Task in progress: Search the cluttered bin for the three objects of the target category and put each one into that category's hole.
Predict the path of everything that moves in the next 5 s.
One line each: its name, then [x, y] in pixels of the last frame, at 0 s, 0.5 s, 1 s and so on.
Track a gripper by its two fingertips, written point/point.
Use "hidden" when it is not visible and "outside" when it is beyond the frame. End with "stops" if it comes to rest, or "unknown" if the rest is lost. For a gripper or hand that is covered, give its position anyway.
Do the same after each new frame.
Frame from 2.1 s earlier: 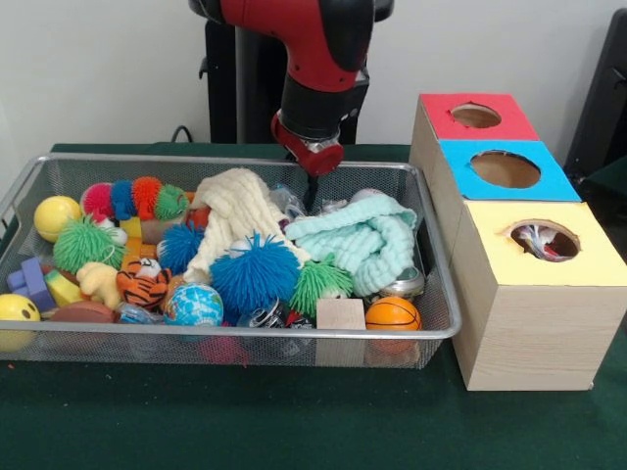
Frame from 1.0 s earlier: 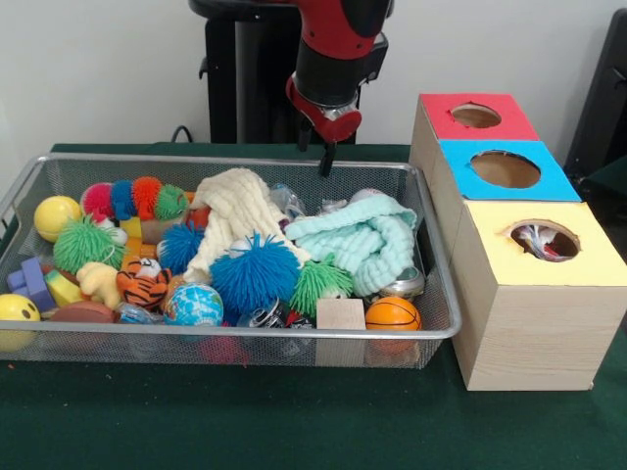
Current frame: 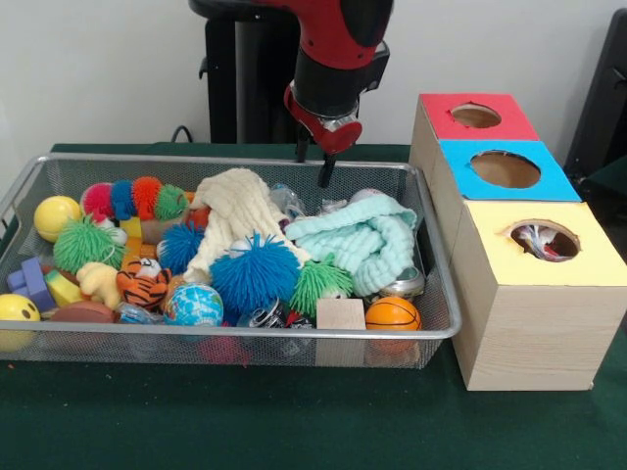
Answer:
gripper: [316, 181]/[299, 161] [316, 182]/[299, 162] [316, 182]/[299, 162] [315, 182]/[298, 162] [313, 183]/[296, 163] [312, 184]/[295, 163] [312, 184]/[295, 164] [312, 185]/[295, 164] [311, 185]/[294, 163] [317, 160]/[298, 139] [331, 139]/[310, 118]

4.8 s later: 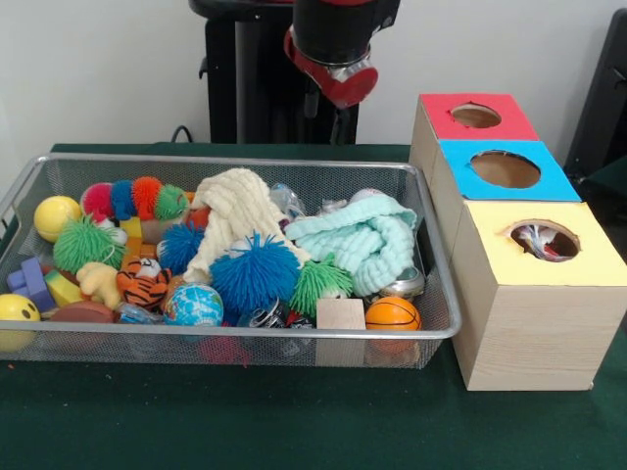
gripper: [330, 138]/[309, 117] [326, 161]/[305, 140] [300, 200]/[280, 180] [299, 203]/[276, 185] [327, 197]/[303, 182] [336, 213]/[311, 200] [349, 212]/[323, 200] [326, 193]/[302, 181] [292, 179]/[268, 166] [297, 180]/[271, 169] [321, 187]/[293, 179]

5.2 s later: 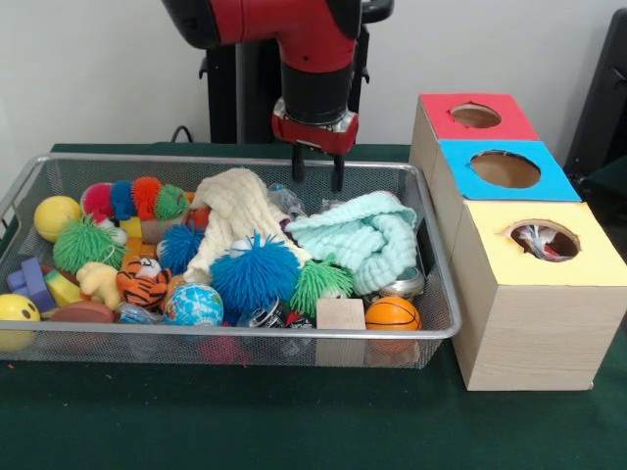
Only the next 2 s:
gripper: [328, 190]/[300, 183] [323, 197]/[295, 191] [314, 198]/[286, 194] [319, 198]/[291, 195] [323, 191]/[294, 188]

